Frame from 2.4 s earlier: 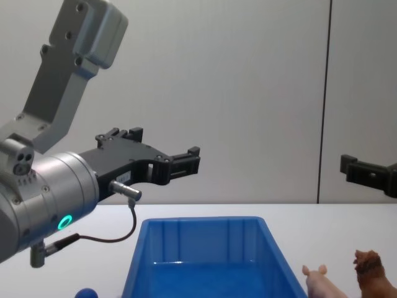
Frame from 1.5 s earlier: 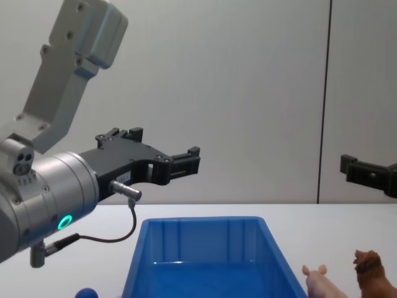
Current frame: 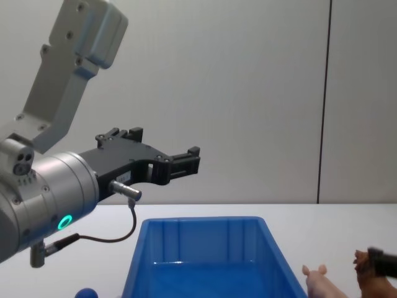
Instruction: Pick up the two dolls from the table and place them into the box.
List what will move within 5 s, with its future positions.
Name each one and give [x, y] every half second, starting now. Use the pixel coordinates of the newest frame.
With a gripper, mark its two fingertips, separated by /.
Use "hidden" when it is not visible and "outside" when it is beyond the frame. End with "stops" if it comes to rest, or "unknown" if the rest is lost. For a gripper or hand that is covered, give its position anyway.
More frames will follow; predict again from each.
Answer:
brown toy lion: [376, 279] [376, 279] [376, 277] [373, 260] [354, 199] [295, 172] [226, 243] [184, 286] stops
right gripper: [373, 254]/[396, 241] [369, 289]/[396, 277] [373, 297]/[396, 294] [371, 283]/[393, 274] [347, 220]/[370, 211] [296, 181]/[323, 174] [259, 189]/[297, 179] [254, 192]/[301, 180] [287, 207]/[340, 193] [308, 245]/[363, 231] [326, 275]/[376, 263]

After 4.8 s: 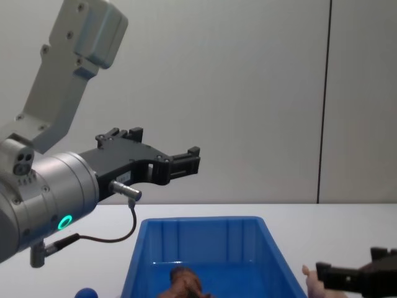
brown toy lion: [185, 286] [185, 286] [185, 286] [185, 286] [185, 286] [183, 286] [176, 287] stops
pink toy pig: [323, 286] [323, 286] [326, 285] [333, 273] [316, 226] [269, 214] [230, 279] stops
left gripper: [138, 132]/[195, 151] [138, 132]/[195, 151] [138, 132]/[195, 151] [138, 132]/[195, 151] [138, 132]/[195, 151] [138, 132]/[195, 151] [138, 132]/[195, 152] [137, 134]/[194, 153] [132, 140]/[189, 160] [106, 171]/[161, 192] [64, 215]/[118, 239]
right gripper: [321, 268]/[377, 253] [334, 285]/[375, 278] [341, 297]/[372, 297] [329, 288]/[357, 282] [309, 242]/[334, 232] [268, 210]/[297, 197] [254, 215]/[303, 200] [290, 217]/[344, 203] [321, 219]/[379, 206] [330, 219]/[389, 207] [333, 219]/[391, 207]

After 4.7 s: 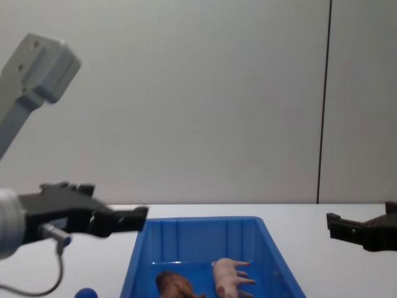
small blue toy: [86, 294] [86, 294] [86, 294] [82, 295] [78, 295] [76, 295] [77, 296] [79, 297] [81, 297] [83, 296] [83, 259]
left gripper: [89, 189]/[143, 212] [47, 232]/[101, 256] [37, 260]/[87, 286] [47, 271]/[96, 292] [58, 282]/[105, 297] [62, 288]/[99, 297] [68, 292]/[89, 297] [71, 291]/[86, 297] [70, 285]/[86, 292] [70, 279]/[86, 287] [75, 237]/[89, 245]

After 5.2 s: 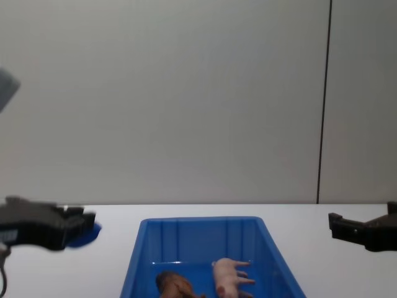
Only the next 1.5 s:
small blue toy: [82, 234] [125, 176] hidden hidden
left gripper: [78, 211]/[91, 218] [121, 153]/[131, 158] [145, 141]/[172, 151] [169, 129]/[212, 144]

